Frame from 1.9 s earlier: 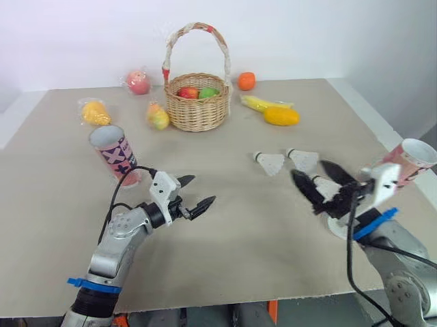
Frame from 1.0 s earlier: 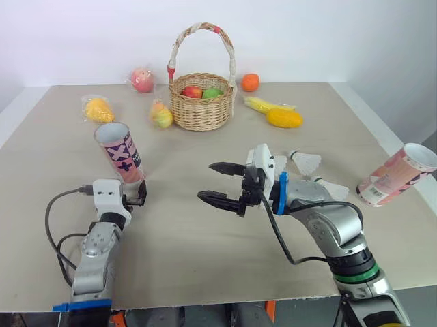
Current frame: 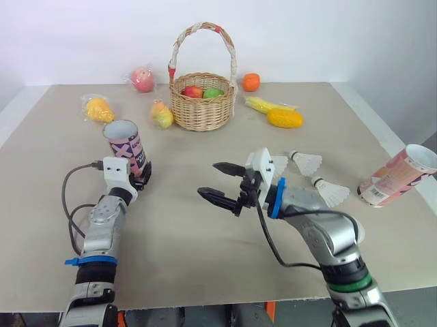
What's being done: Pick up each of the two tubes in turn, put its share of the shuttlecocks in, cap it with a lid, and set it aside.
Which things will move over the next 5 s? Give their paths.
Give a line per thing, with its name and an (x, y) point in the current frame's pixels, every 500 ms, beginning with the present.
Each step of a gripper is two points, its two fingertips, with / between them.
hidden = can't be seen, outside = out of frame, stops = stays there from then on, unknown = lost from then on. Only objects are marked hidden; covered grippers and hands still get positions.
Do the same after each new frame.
pink and navy shuttlecock tube: (127, 150) (139, 180) (146, 199) (148, 200) (148, 200) (153, 200) (154, 201) (155, 202) (157, 202) stops
white shuttlecock: (270, 163) (270, 163) (267, 162) (262, 162) (213, 173) (179, 186) hidden hidden hidden hidden hidden
white shuttlecock: (329, 190) (329, 190) (329, 190) (329, 190) (329, 190) (329, 190) (329, 190) (329, 190) (329, 190) (329, 190) (337, 184)
left gripper: (124, 163)/(150, 161) (132, 188)/(145, 201) (137, 203)/(141, 226) (137, 203)/(141, 226) (137, 203)/(142, 226) (139, 204)/(145, 227) (141, 205)/(147, 228) (143, 206)/(149, 229) stops
right gripper: (197, 190)/(212, 165) (232, 181)/(255, 168) (252, 173)/(275, 169) (251, 166)/(263, 164) (210, 183)/(216, 178) (181, 201)/(186, 187) (246, 193)/(272, 177) (297, 196)/(331, 191) (298, 197)/(329, 195) (307, 191)/(324, 190) (322, 186)/(329, 186)

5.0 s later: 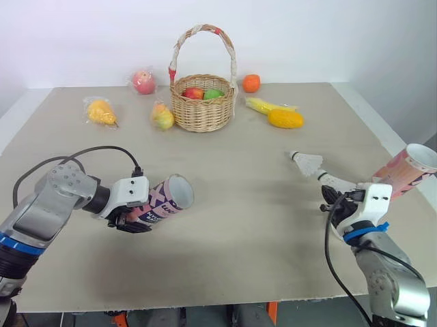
pink and navy shuttlecock tube: (159, 202) (166, 202) (167, 202) (168, 202) (168, 202) (169, 202) (169, 202) (170, 202) (175, 201) (181, 200) (194, 192)
white shuttlecock: (337, 184) (220, 183) (183, 195) hidden hidden hidden hidden hidden hidden hidden hidden
white shuttlecock: (305, 161) (305, 161) (305, 161) (305, 161) (303, 160) (298, 159) (232, 166) (193, 185) (195, 186) (198, 188) (207, 180)
left gripper: (145, 206)/(152, 230) (152, 206)/(158, 230) (152, 206)/(160, 230) (153, 206)/(160, 230) (153, 206)/(161, 230) (154, 206)/(161, 230) (154, 206)/(162, 229) (156, 206)/(164, 230) (162, 206)/(170, 229) (168, 206)/(176, 229) (183, 201)/(192, 223)
right gripper: (322, 186)/(329, 186) (218, 196)/(225, 189) (190, 213)/(195, 178) (290, 156)/(320, 157) (288, 156)/(308, 154) (283, 156)/(292, 153) (220, 174)/(226, 170) (186, 198)/(192, 193) (201, 193)/(204, 188) (215, 188)/(217, 183) (241, 183)/(242, 178)

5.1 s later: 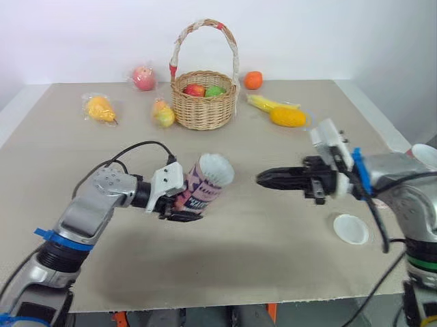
pink and navy shuttlecock tube: (203, 185) (221, 186) (218, 191) (219, 191) (221, 191) (223, 191) (223, 191) (224, 191) stops
white shuttlecock: (214, 172) (223, 172) (219, 177) (220, 177) (221, 177) (223, 176) hidden hidden hidden hidden hidden
white round plastic lid: (350, 228) (350, 228) (350, 228) (347, 227) (315, 209) (245, 172) (229, 171) (226, 174) (227, 174) (228, 173) (230, 172)
left gripper: (193, 196)/(203, 217) (219, 194)/(235, 210) (218, 196)/(234, 211) (219, 196)/(237, 212) (221, 196)/(238, 212) (223, 196)/(240, 211) stops
right gripper: (256, 181)/(257, 176) (322, 222)/(332, 197) (341, 221)/(355, 199) (335, 222)/(345, 208) (310, 198)/(313, 194) (240, 154)/(243, 148) (222, 157)/(224, 152) (220, 162)/(221, 157) (219, 163)/(221, 159) (221, 163)/(222, 158) (223, 160)/(223, 155)

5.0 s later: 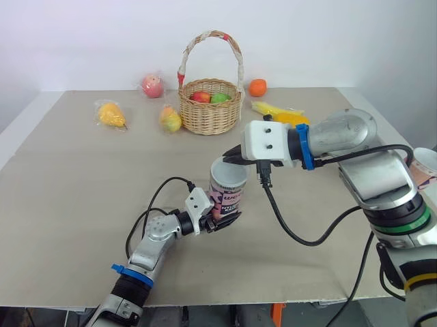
pink and navy shuttlecock tube: (227, 191) (227, 191) (229, 193) (230, 193) (231, 193) (231, 193) (232, 193) (232, 193) stops
right gripper: (223, 160)/(223, 155) (218, 162)/(219, 157) (217, 166)/(217, 160) (220, 165)/(222, 159) (224, 164)/(225, 159) (224, 162)/(225, 156) (225, 161)/(225, 155) (228, 165)/(229, 159) (229, 165)/(230, 159) stops

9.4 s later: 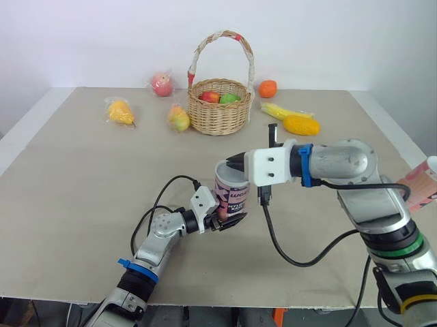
pink and navy shuttlecock tube: (231, 192) (233, 192) (234, 192) (233, 192) (230, 193) (226, 194) (224, 193) (232, 190) (296, 165) (338, 157) (335, 161)
white round plastic lid: (233, 173) (235, 173) (236, 172) (235, 173) (232, 175) (228, 176) (226, 175) (236, 172) (307, 146) (352, 137) (352, 139)
left gripper: (230, 197)/(247, 213) (231, 197)/(248, 213) (232, 197)/(249, 213) (230, 197)/(247, 215) (226, 196)/(244, 218) (206, 200)/(219, 225) (200, 202)/(209, 231) (201, 195)/(210, 224) (210, 176)/(222, 205) (224, 163)/(238, 191) (211, 162)/(227, 189)
right gripper: (226, 164)/(227, 159) (227, 169)/(228, 164) (229, 173)/(230, 168) (234, 176)/(235, 162) (240, 177)/(242, 149) (240, 198)/(246, 167) (224, 221)/(237, 194) (217, 218)/(234, 195) (271, 184)/(293, 174) (308, 170)/(333, 167) (305, 185)/(336, 183)

